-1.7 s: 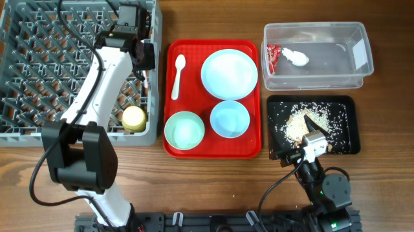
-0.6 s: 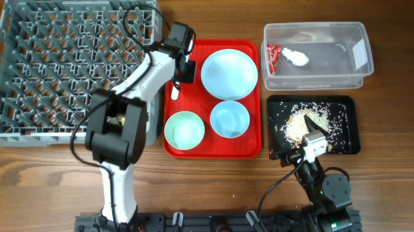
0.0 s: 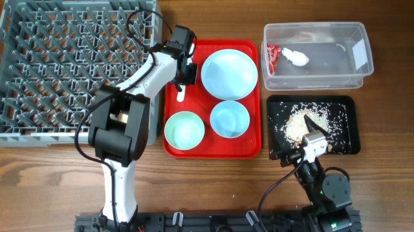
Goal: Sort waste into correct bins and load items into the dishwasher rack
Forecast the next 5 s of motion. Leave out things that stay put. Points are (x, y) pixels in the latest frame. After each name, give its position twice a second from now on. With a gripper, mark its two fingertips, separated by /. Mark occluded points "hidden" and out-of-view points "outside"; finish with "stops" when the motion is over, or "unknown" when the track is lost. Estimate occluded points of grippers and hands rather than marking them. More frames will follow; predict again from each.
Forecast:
white plastic spoon: (185, 78) (170, 71) (151, 66) (147, 68) (144, 71) (144, 71) (144, 71) (144, 71) (144, 71) hidden hidden
light blue bowl: (230, 119) (230, 119) (230, 119) (230, 119) (230, 119) (230, 119) (230, 119) (230, 119) (221, 114) (172, 72) (132, 44)
robot's left gripper: (184, 78)/(186, 78) (184, 79)/(184, 79) (146, 52)/(146, 52) (130, 59)/(148, 60) (149, 73)/(163, 74) (154, 55)/(154, 55) (206, 86)/(214, 87) (209, 113)/(222, 113) (212, 118)/(212, 118) (152, 67)/(152, 67) (104, 37)/(104, 37)

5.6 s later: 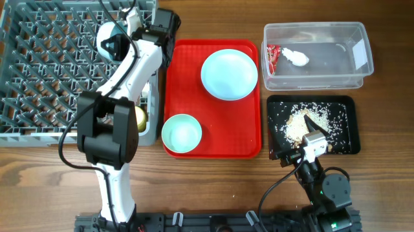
light blue bowl: (111, 41) (126, 49) (136, 58) hidden (138, 61) stops
mint green bowl: (182, 133) (182, 133) (182, 133) (182, 133) (182, 133) (182, 133) (198, 132) (162, 92) (121, 79) (93, 77) (88, 77)
robot's left gripper: (104, 45)/(104, 45) (120, 49)/(123, 50) (141, 56)/(158, 62) (161, 85)/(181, 88) (166, 131)/(180, 132) (158, 135)/(169, 135) (182, 134)/(182, 134) (145, 95)/(145, 95) (83, 72)/(83, 72) (86, 78)/(86, 78) (80, 79)/(81, 79)

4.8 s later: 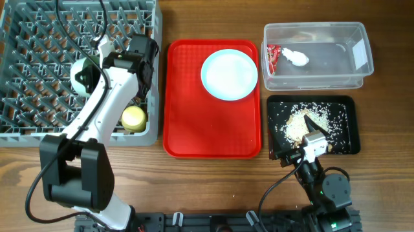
mint green bowl: (87, 77) (89, 76) (90, 76) (95, 75) (99, 74) (96, 75) (97, 75) (95, 75) (94, 75) (94, 75) (97, 75)
robot's left gripper: (78, 78)/(78, 78) (85, 79)/(85, 79) (81, 78)/(81, 78) (82, 76)/(82, 76) (89, 73)/(89, 73) (82, 74)/(82, 74) (92, 76)/(93, 76) (84, 79)/(84, 79) (82, 78)/(82, 78) (82, 74)/(82, 74) (91, 71)/(91, 71)

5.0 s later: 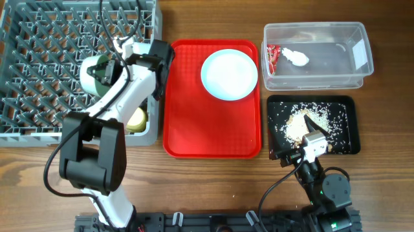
mint green bowl: (96, 75) (108, 82) (120, 92) (120, 93) (120, 93) (120, 93) hidden hidden hidden (120, 93) (120, 93)
light blue plate: (229, 74) (229, 74) (229, 74) (229, 74) (228, 77) (217, 88) (122, 45) (107, 42) (98, 41) (90, 42) (91, 44)
robot's left gripper: (89, 71)/(89, 71) (104, 79)/(115, 84) (113, 77)/(149, 76) (185, 67)/(209, 67) (204, 93)/(214, 93) (191, 88)/(191, 88) (100, 46)/(100, 46) (54, 48)/(54, 48) (67, 42)/(67, 42) (69, 35)/(69, 35) (64, 33)/(76, 37)

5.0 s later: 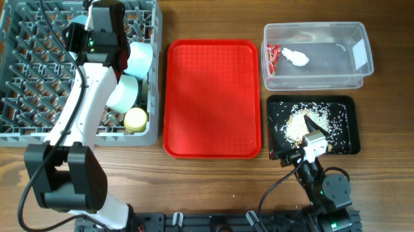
light blue plate: (91, 44) (100, 43) stops
robot's left gripper: (63, 33)/(77, 37) (58, 28)/(95, 31) (89, 98)/(134, 92) (110, 112)/(151, 109) (100, 115)/(137, 113) (120, 123)/(152, 125) (126, 123)/(156, 125) stops

